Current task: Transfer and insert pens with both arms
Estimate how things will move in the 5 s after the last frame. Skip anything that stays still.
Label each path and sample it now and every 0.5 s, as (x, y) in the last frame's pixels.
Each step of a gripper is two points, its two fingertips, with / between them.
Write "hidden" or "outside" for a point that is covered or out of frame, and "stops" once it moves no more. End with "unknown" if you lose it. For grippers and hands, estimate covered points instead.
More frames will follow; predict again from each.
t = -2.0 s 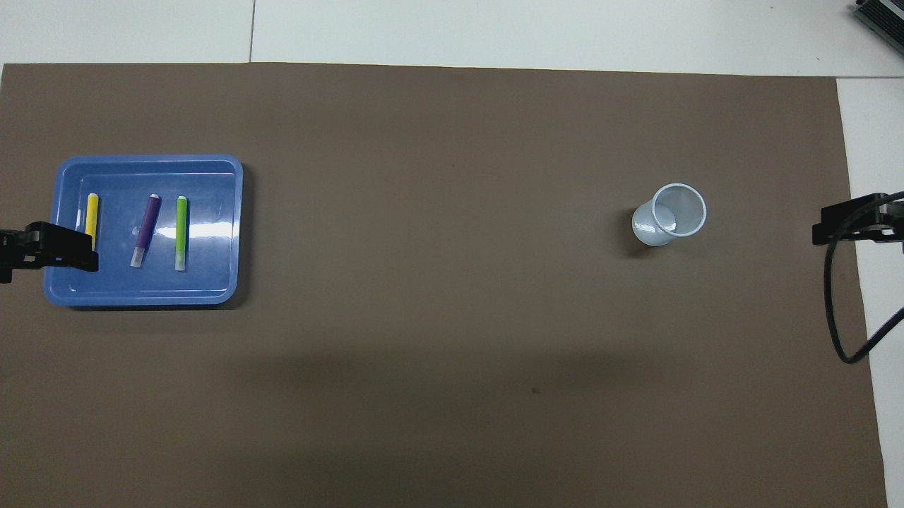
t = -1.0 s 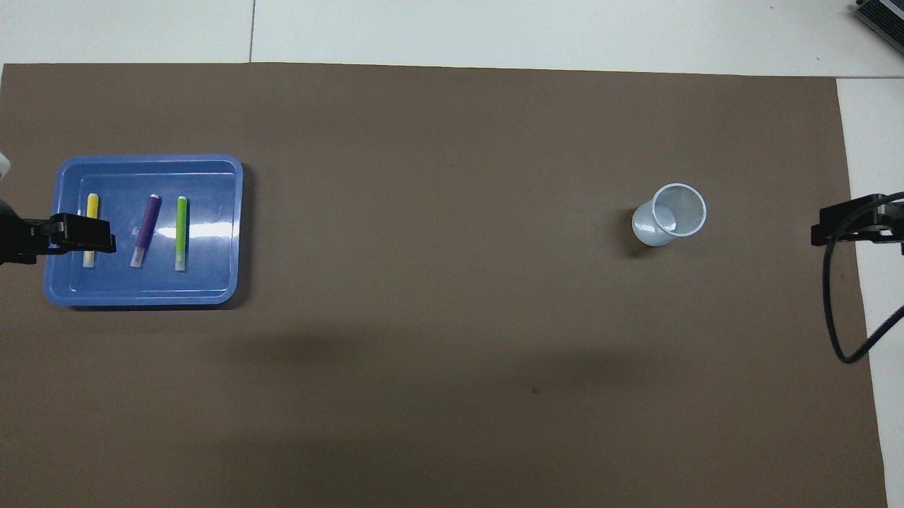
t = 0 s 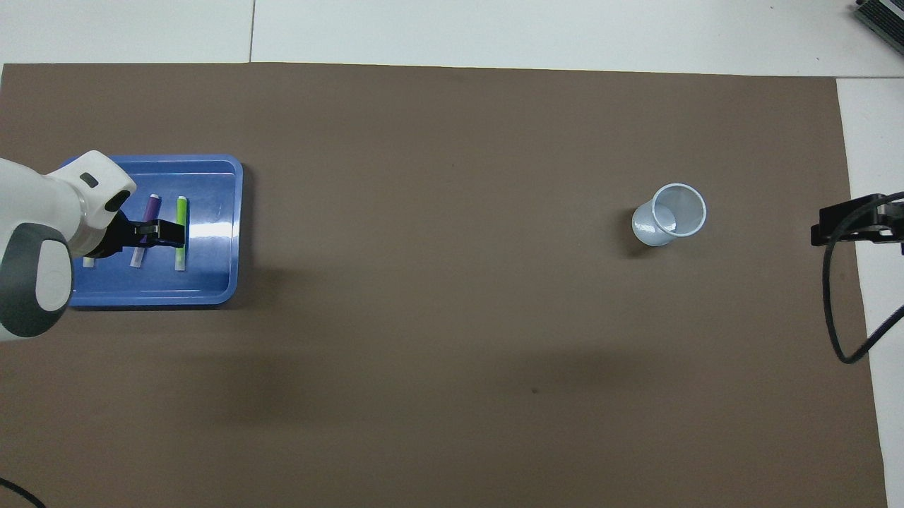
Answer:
green pen: (181, 233) (181, 233) (181, 233) (181, 233) (181, 233) (179, 233) (183, 234) (182, 223) (252, 228) (329, 238) (400, 251)
robot's left gripper: (177, 239)/(120, 243) (195, 254)/(143, 259) (205, 254)/(156, 257) (204, 254)/(161, 257) (190, 254)/(168, 255) (185, 253)/(176, 254) (188, 254)/(178, 255) (186, 246)/(175, 248) (261, 247)/(251, 251) (347, 257)/(336, 263) (423, 270)/(414, 277)
robot's right gripper: (903, 244)/(821, 235) (903, 244)/(821, 235) (903, 244)/(821, 235) (902, 245)/(820, 236) (902, 245)/(820, 236) (902, 246)/(820, 237) (902, 246)/(820, 237) (889, 237)/(812, 226) (790, 212)/(738, 193) (687, 196)/(647, 168) (605, 200)/(565, 174)

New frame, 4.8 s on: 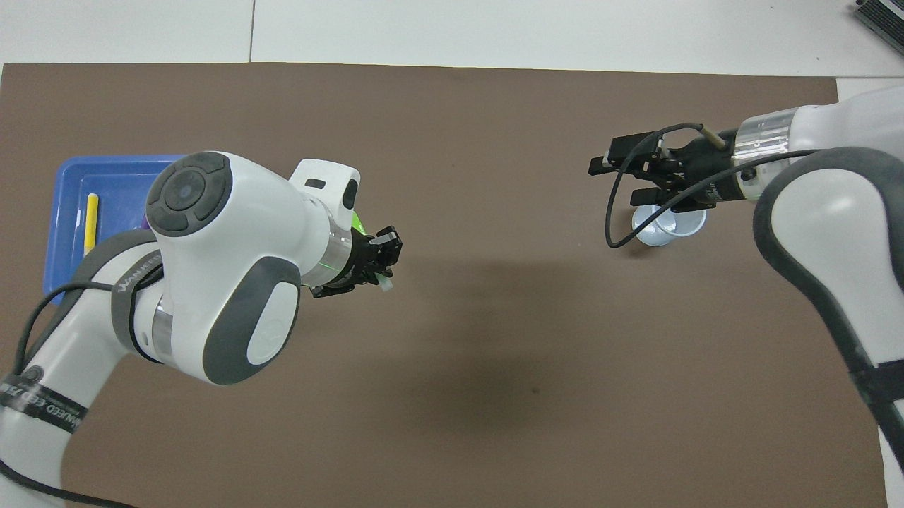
green pen: (369, 247) (442, 256) (470, 258) (507, 263) (535, 259) (543, 251) (545, 246) stops
robot's left gripper: (389, 268)/(379, 275) (462, 276)/(453, 284) (493, 276)/(484, 284) (535, 285)/(524, 292) (558, 275)/(547, 282) (568, 270)/(558, 277) (569, 261)/(559, 268) (570, 262)/(559, 269) (570, 262)/(560, 269) (571, 261)/(561, 268) (585, 263)/(550, 286)
robot's right gripper: (633, 197)/(595, 169) (593, 201)/(554, 175) (574, 208)/(532, 189) (567, 211)/(525, 193) (548, 218)/(509, 204) (541, 220)/(504, 208) (537, 219)/(506, 210) (541, 221)/(513, 212) (538, 224)/(514, 216) (535, 223)/(524, 221) (533, 222)/(525, 220)

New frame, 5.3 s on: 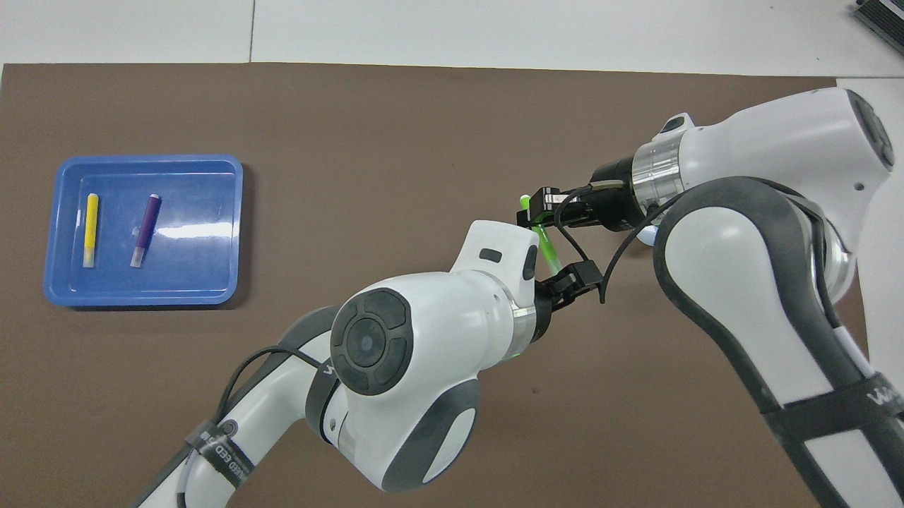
green pen: (547, 244) (568, 212) (648, 164) (682, 161) (683, 176) (675, 189) (676, 198) (669, 214) stops
robot's left gripper: (590, 279)/(535, 313) (575, 318)/(512, 351) (457, 302)/(393, 330) (353, 272)/(288, 293) (249, 250)/(180, 259) (177, 239)/(106, 242) (163, 232)/(96, 231) (161, 232)/(98, 230) (160, 234)/(99, 231) (125, 243)/(68, 232) (147, 248)/(96, 236)
robot's right gripper: (534, 221)/(526, 220) (552, 194)/(544, 193) (656, 134)/(647, 137) (660, 139)/(653, 145) (671, 156)/(665, 164) (656, 171)/(651, 180) (662, 180)/(657, 188) (675, 171)/(655, 202) (727, 135)/(689, 174) (751, 150)/(699, 171) (731, 201)/(667, 204)

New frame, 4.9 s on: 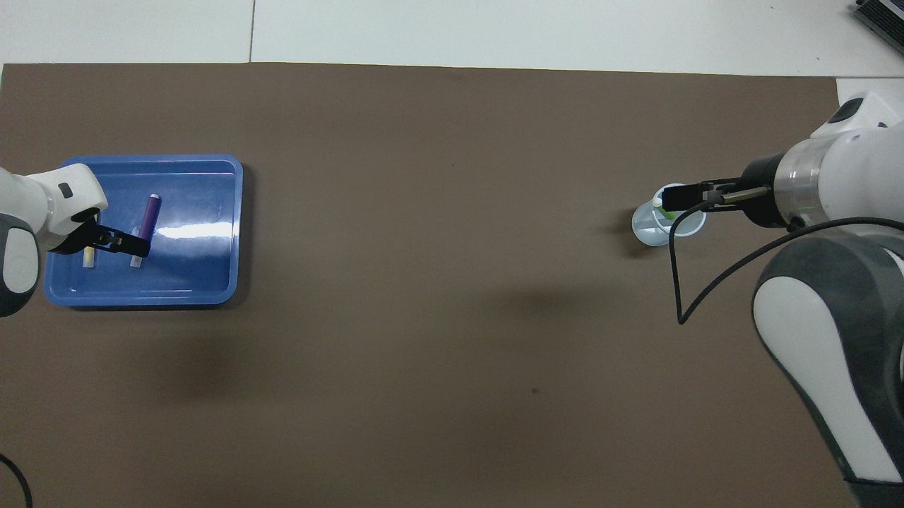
purple pen: (145, 230) (145, 230) (145, 230) (145, 230) (147, 230) (156, 231) (163, 226) (257, 239) (371, 269) (477, 283) (509, 251)
robot's left gripper: (142, 248)/(90, 236) (157, 247)/(108, 235) (161, 249)/(114, 236) (163, 252)/(126, 241) (151, 247)/(135, 243) (150, 246)/(141, 244) (162, 241)/(152, 240) (263, 253)/(253, 254) (385, 285)/(375, 288) (493, 295)/(483, 300) (527, 263)/(517, 269)
robot's right gripper: (732, 195)/(671, 199) (741, 241)/(667, 240) (740, 241)/(666, 239) (739, 241)/(665, 240) (738, 241)/(665, 240) (739, 241)/(666, 239) (723, 230)/(653, 226) (659, 204)/(607, 192) (592, 205)/(555, 180) (561, 210)/(528, 188) (549, 227)/(517, 223)

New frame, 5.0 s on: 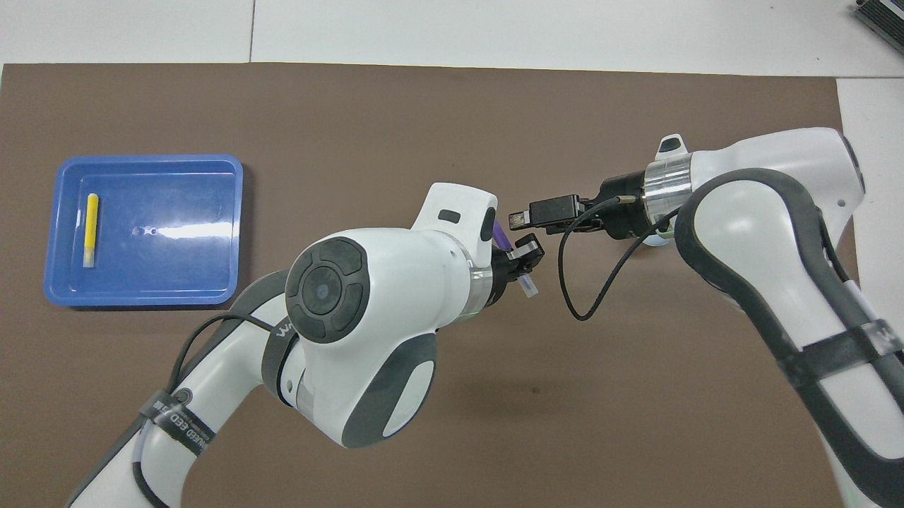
purple pen: (509, 251) (526, 253) (530, 254) (530, 253) (532, 253) (531, 251) (546, 217) (657, 181) (674, 178) (675, 184) (678, 196)
robot's left gripper: (527, 263)/(516, 269) (546, 264)/(536, 270) (547, 263)/(537, 270) (547, 264)/(537, 270) (548, 263)/(538, 269) (557, 278)/(513, 304) (541, 321)/(479, 350) (409, 298)/(344, 319) (243, 255)/(175, 260) (126, 236)/(57, 225) (113, 230)/(54, 221)
robot's right gripper: (549, 227)/(517, 223) (535, 232)/(505, 230) (517, 230)/(498, 230) (516, 228)/(502, 228) (514, 227)/(508, 227) (514, 226)/(508, 225) (531, 191)/(525, 191) (639, 153)/(633, 158) (661, 157)/(656, 164) (650, 160)/(646, 168) (659, 159)/(651, 176)

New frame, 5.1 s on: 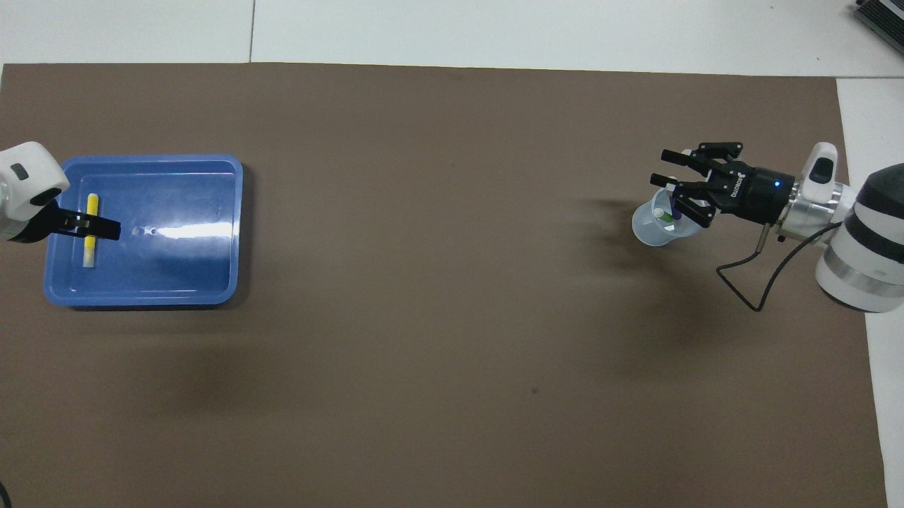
yellow pen: (90, 230) (90, 230) (90, 230) (94, 231) (101, 233) (107, 229) (182, 228) (332, 255) (444, 270) (514, 274) (540, 270)
robot's left gripper: (112, 231)/(53, 224) (108, 241)/(55, 231) (127, 252)/(78, 243) (119, 252)/(84, 245) (98, 250)/(89, 248) (98, 245)/(89, 243) (177, 243)/(167, 244) (341, 274)/(330, 277) (468, 284)/(457, 290) (536, 286)/(525, 292) (561, 279)/(550, 285)
robot's right gripper: (661, 157)/(652, 178) (689, 143)/(666, 185) (735, 152)/(701, 183) (740, 178)/(686, 194) (659, 207)/(602, 207) (623, 205)/(572, 189) (583, 223)/(538, 196) (542, 233)/(501, 214) (536, 231)/(497, 219) (537, 235)/(504, 233) (527, 234)/(503, 235)

